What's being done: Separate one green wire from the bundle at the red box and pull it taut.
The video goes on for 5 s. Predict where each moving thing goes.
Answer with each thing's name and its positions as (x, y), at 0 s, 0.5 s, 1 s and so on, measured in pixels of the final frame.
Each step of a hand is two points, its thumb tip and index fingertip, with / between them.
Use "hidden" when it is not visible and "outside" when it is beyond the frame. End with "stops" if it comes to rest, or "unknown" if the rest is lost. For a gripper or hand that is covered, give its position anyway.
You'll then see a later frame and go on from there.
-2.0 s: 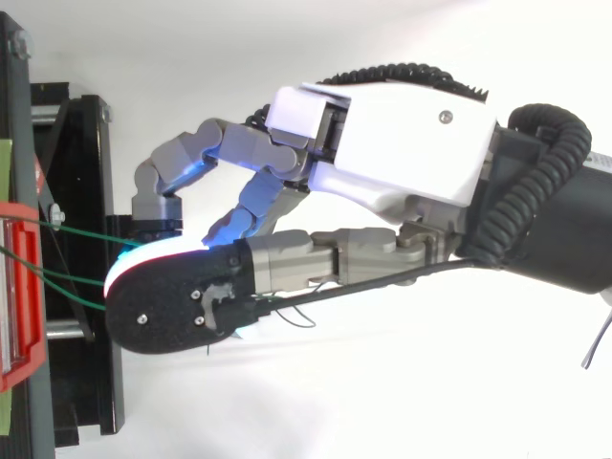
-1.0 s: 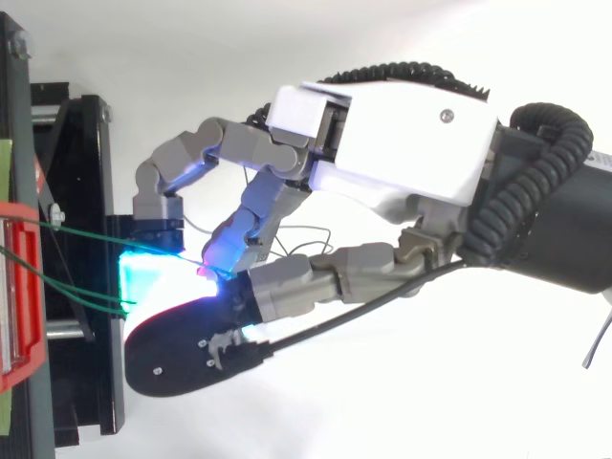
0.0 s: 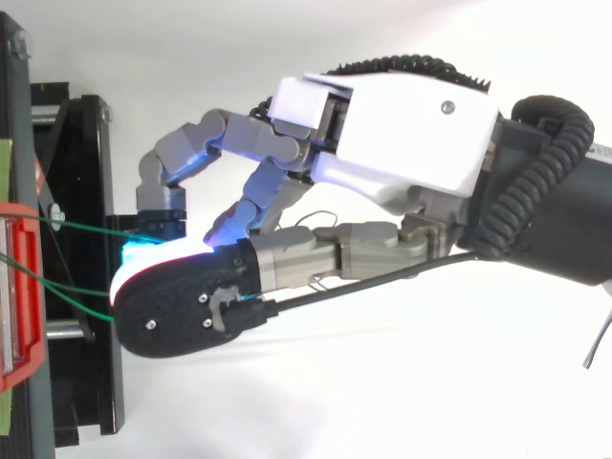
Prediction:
green wire: (163, 241) (167, 237) (171, 235) (164, 227) (155, 207) (164, 195) (163, 190) (172, 185) (186, 181) (177, 175) (171, 170)
green wire: (158, 296) (158, 292) (165, 310) (156, 302) (153, 273) (161, 267) (158, 251) (167, 250) (177, 269) (171, 262) (165, 254)
green wire: (158, 320) (158, 305) (165, 318) (156, 305) (153, 278) (161, 276) (158, 256) (167, 254) (177, 285) (171, 274) (164, 266)
five-fingered robot hand: (114, 306)/(154, 312) (132, 321)/(162, 305) (157, 358)/(160, 309) (137, 318)/(157, 298) (160, 291)/(175, 276) (178, 282)/(185, 261) (156, 250)/(175, 251) (157, 269)/(179, 249) (185, 301)/(182, 251) (187, 279)/(191, 241) (186, 266)/(192, 233)

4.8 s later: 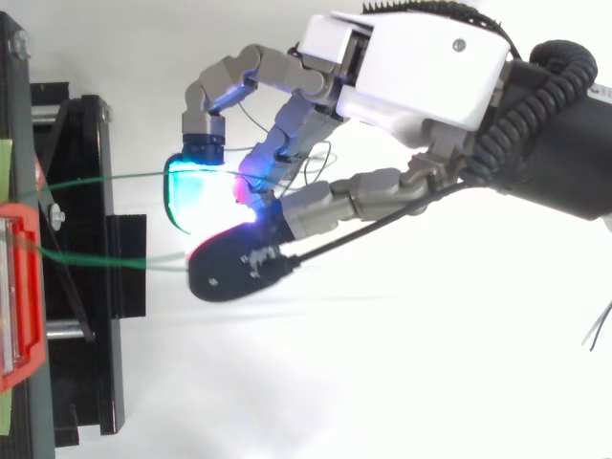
green wire: (172, 172) (170, 166) (167, 160) (160, 158) (163, 148) (165, 156) (161, 179) (158, 185) (158, 194) (158, 202) (158, 205)
green wire: (167, 258) (163, 247) (158, 236) (155, 237) (158, 232) (163, 227) (161, 233) (158, 241) (158, 247) (158, 254) (158, 263)
green wire: (167, 268) (160, 263) (153, 259) (153, 260) (158, 250) (163, 237) (161, 242) (158, 251) (158, 258) (158, 266) (158, 273)
five-fingered robot hand: (187, 266)/(197, 235) (185, 267)/(185, 230) (183, 269)/(173, 225) (171, 253)/(177, 224) (178, 225)/(194, 211) (196, 212)/(204, 195) (187, 214)/(192, 194) (174, 218)/(186, 205) (168, 227)/(188, 216) (163, 235)/(189, 225) (161, 238)/(188, 229)

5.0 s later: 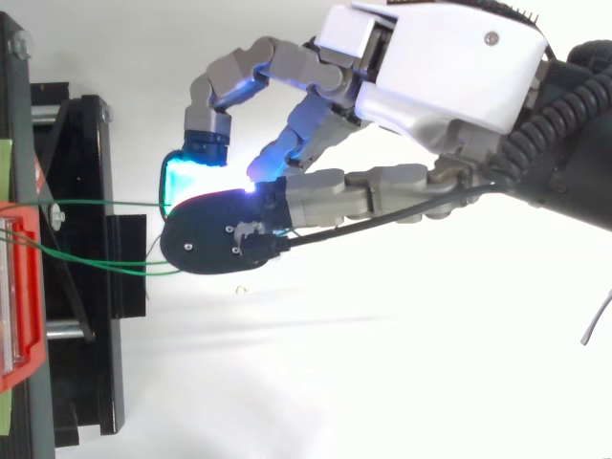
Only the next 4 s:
green wire: (158, 205) (148, 229) (152, 236) (143, 283) (129, 303) (144, 292) stops
green wire: (158, 263) (148, 289) (152, 293) (143, 325) (129, 319) (144, 324) (148, 332) stops
green wire: (158, 273) (148, 291) (152, 294) (143, 325) (129, 321) (144, 326) (148, 334) stops
five-fingered robot hand: (161, 238)/(188, 229) (151, 260)/(176, 258) (177, 265)/(199, 270) (184, 313)/(193, 324) (152, 334)/(155, 349) (201, 321)/(199, 337) (216, 324)/(209, 339) stops

